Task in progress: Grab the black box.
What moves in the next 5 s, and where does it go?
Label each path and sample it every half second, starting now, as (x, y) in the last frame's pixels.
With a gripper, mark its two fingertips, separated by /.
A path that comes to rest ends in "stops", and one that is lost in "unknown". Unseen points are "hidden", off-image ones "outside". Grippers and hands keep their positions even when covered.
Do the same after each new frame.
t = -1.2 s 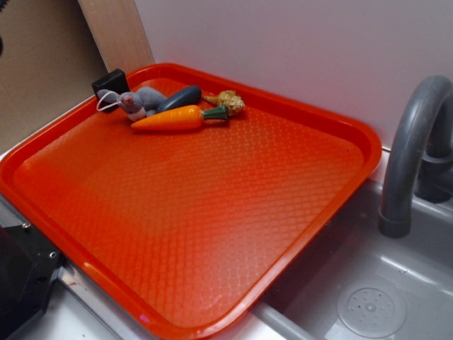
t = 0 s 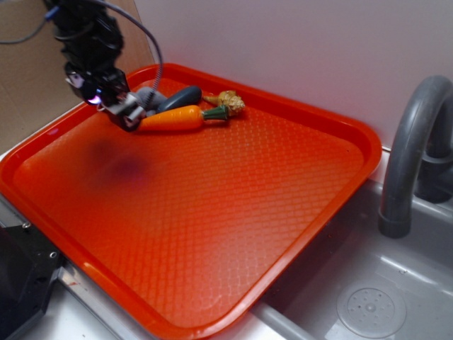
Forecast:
black box: (112, 91) (112, 91) (112, 91) (112, 91) (112, 91) (112, 91) (112, 91) (118, 92) (124, 92) (116, 84) (103, 72)
gray plush bunny: (134, 103) (134, 103) (134, 103) (134, 103) (134, 103) (134, 103) (134, 103) (132, 105) (131, 107) (129, 110) (125, 115)
robot's right gripper: (90, 101)/(121, 120) (36, 85)/(64, 100) (4, 85)/(33, 98) (12, 84)/(42, 97) (25, 70)/(59, 80) (39, 65)/(74, 71) (69, 68)/(103, 74) (108, 73)/(140, 81) (126, 85)/(147, 90) (125, 84)/(146, 90) (109, 68)/(128, 72)

